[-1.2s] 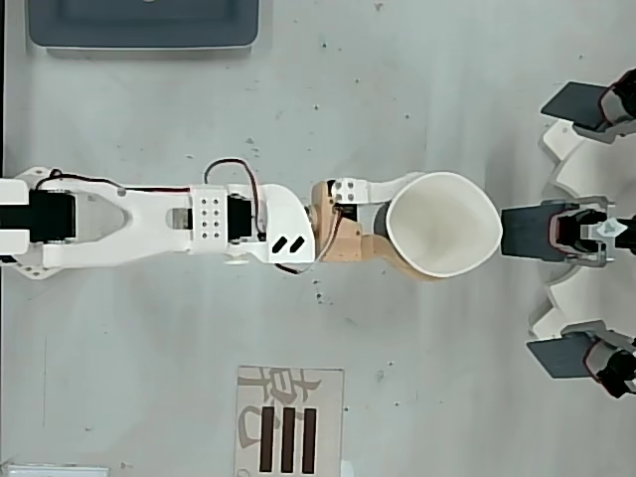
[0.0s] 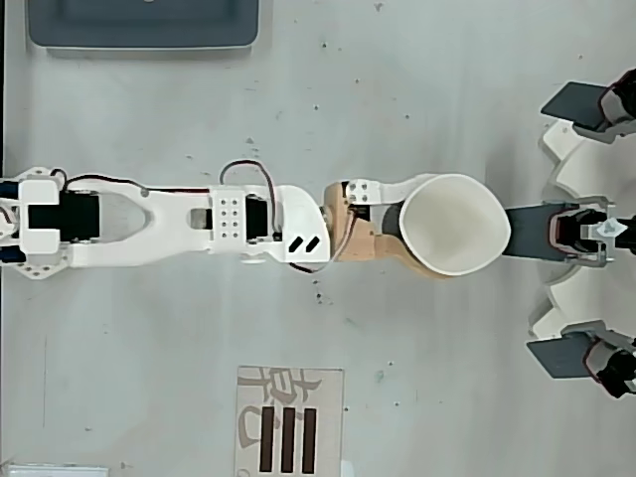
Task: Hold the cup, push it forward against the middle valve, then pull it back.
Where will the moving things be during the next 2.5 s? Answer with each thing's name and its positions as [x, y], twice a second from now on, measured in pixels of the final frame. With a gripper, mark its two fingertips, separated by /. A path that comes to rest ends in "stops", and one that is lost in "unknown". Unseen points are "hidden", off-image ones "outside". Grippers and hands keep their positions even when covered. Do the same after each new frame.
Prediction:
white paper cup: [452, 225] [506, 225] [507, 225] [443, 225] stops
dark gray valve lever: [537, 233] [561, 234] [562, 234] [535, 233] stops
white and tan gripper: [454, 180]/[458, 273] [509, 180]/[512, 274] [510, 180]/[513, 274] [445, 179]/[449, 275] stops

